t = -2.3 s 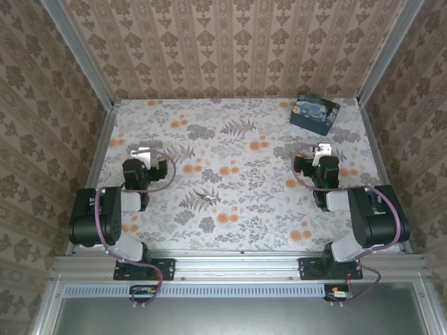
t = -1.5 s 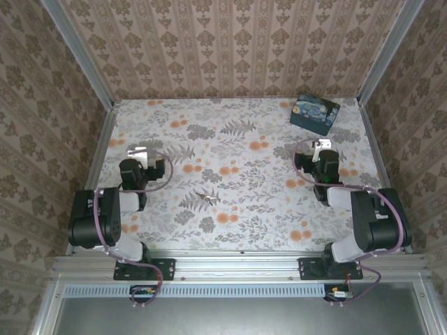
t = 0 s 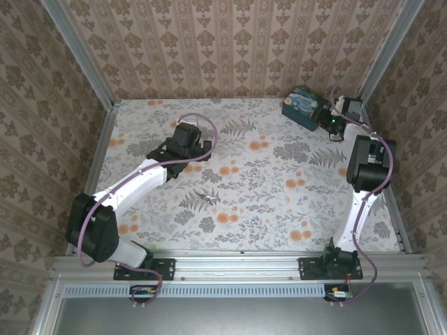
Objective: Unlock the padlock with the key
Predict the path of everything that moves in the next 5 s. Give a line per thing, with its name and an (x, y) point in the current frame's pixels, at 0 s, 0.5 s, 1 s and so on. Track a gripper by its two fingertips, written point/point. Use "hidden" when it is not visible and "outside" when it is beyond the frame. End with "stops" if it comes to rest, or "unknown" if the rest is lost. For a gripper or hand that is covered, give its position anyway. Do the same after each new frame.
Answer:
blue Starry Night tin box: (305, 109) (299, 112) (300, 112) (298, 112) (278, 123) (275, 126) (270, 130) (245, 146) (229, 156) (227, 157) (225, 158)
small black padlock: hidden hidden hidden hidden (293, 137) (293, 137) (288, 139) (255, 159) (233, 173) (228, 175) (225, 177)
robot's left gripper: (179, 143)/(205, 145) (174, 140)/(200, 142) (179, 141)/(204, 142) (182, 140)/(207, 141) (183, 125)/(209, 126) (181, 133)/(207, 134) (183, 135)/(208, 136) (177, 137)/(203, 137) (175, 163)/(198, 161) (191, 194)/(204, 191) (195, 196)/(204, 193)
robot's right gripper: (312, 116)/(320, 121) (278, 122)/(290, 127) (308, 99)/(327, 104) (301, 101)/(317, 103) (259, 122)/(274, 118) (279, 102)/(299, 103) (279, 107)/(295, 109) (260, 135)/(272, 137) (266, 138)/(282, 139) (247, 158)/(263, 156) (246, 161)/(261, 158)

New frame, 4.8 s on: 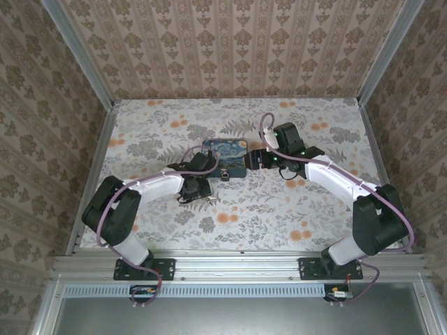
robot's left gripper: (195, 195)/(205, 192) (195, 196)/(200, 194) (198, 195)/(198, 195) (199, 187)/(200, 187) (206, 190)/(206, 190) (206, 189)/(206, 189) (203, 189)/(203, 188) (204, 188)/(204, 188) (205, 186)/(205, 186) (193, 191)/(197, 187) (200, 189)/(208, 187)
robot's right gripper: (246, 160)/(261, 158) (245, 163)/(260, 160) (234, 178)/(248, 173) (223, 190)/(233, 185) (213, 192)/(217, 188) (211, 192)/(215, 187) (209, 197)/(213, 192) (204, 193)/(206, 189) (208, 194)/(209, 192) (212, 189)/(215, 186) (222, 185)/(226, 182)

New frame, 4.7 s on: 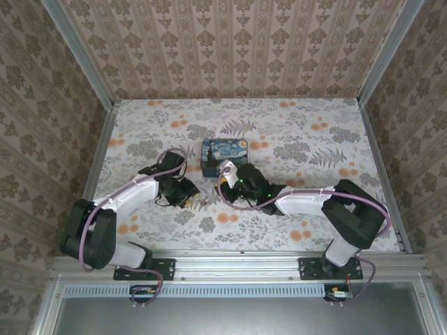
silver keys on a ring: (205, 202) (205, 202) (205, 202) (205, 202) (205, 202) hidden hidden hidden hidden hidden (231, 163)
robot's left gripper: (191, 201)/(197, 195) (202, 191)/(208, 191) (203, 194)/(207, 195) (207, 193)/(211, 194) (203, 189)/(209, 190) (212, 201)/(218, 206) (201, 200)/(209, 209) (201, 200)/(207, 207) (204, 205)/(205, 207) (205, 195)/(206, 195) (226, 169)/(226, 169)
robot's right gripper: (215, 185)/(219, 182) (226, 184)/(229, 181) (237, 176)/(241, 173) (238, 175)/(243, 173) (239, 176)/(244, 173) (241, 174)/(246, 171) (246, 172)/(251, 170) (246, 172)/(251, 169) (246, 172)/(251, 169) (246, 174)/(251, 171) (232, 165)/(237, 164)

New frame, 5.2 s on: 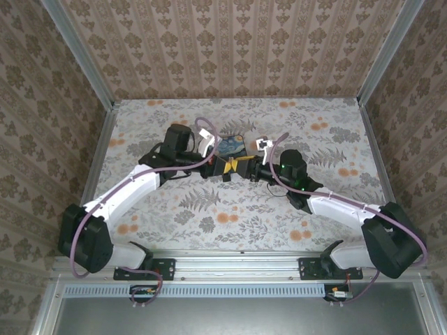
robot's right gripper: (232, 162)/(236, 160) (232, 159)/(234, 158) (232, 160)/(232, 160) (235, 162)/(235, 162) (237, 164)/(237, 164) (237, 162)/(237, 162) (237, 154)/(237, 154) (237, 151)/(237, 151) stops

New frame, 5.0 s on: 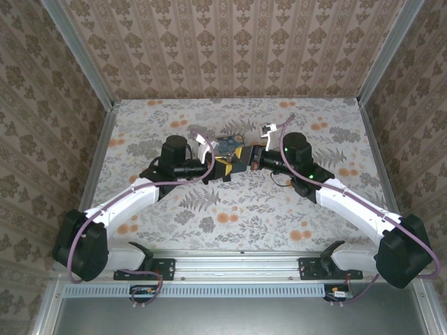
silver keys on a ring: (228, 158) (234, 166) (239, 178) (241, 182) (239, 183) (237, 179) (237, 170) (235, 170) (235, 169) (240, 175) (243, 180)
robot's left gripper: (231, 167)/(231, 167) (233, 171)/(233, 171) (240, 185)/(240, 185) (239, 190)/(239, 190) (238, 192)/(239, 192) (231, 180)/(234, 181) (231, 175)/(234, 175) (232, 168)/(234, 168) (232, 169)/(233, 169) (233, 172)/(233, 172) (238, 183)/(238, 183)
robot's right gripper: (237, 150)/(237, 150) (243, 150)/(246, 150) (249, 170)/(253, 168) (241, 182)/(242, 178) (241, 184)/(241, 184) (240, 177)/(240, 177) (241, 166)/(241, 166) (237, 167)/(237, 167) (237, 166)/(237, 166) (246, 168)/(251, 168) (246, 176)/(247, 171)

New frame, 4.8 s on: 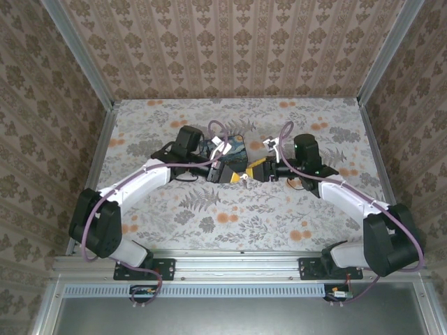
silver keys on a ring: (244, 179) (243, 181) (242, 183) (242, 185) (242, 186) (242, 185) (243, 179) (251, 173) (258, 167) stops
robot's left gripper: (238, 179)/(238, 179) (236, 186)/(236, 186) (236, 186)/(236, 186) (236, 186)/(236, 186) (236, 186)/(236, 186) (233, 182)/(234, 182) (211, 178)/(223, 178) (214, 180)/(230, 178) (220, 176)/(232, 175) (217, 179)/(227, 178) (220, 179)/(227, 179)
robot's right gripper: (247, 171)/(250, 167) (246, 180)/(247, 176) (244, 184)/(243, 180) (242, 185)/(242, 183) (242, 186)/(242, 186) (240, 187)/(240, 187) (245, 178)/(245, 178) (260, 165)/(260, 165) (261, 168)/(261, 168) stops

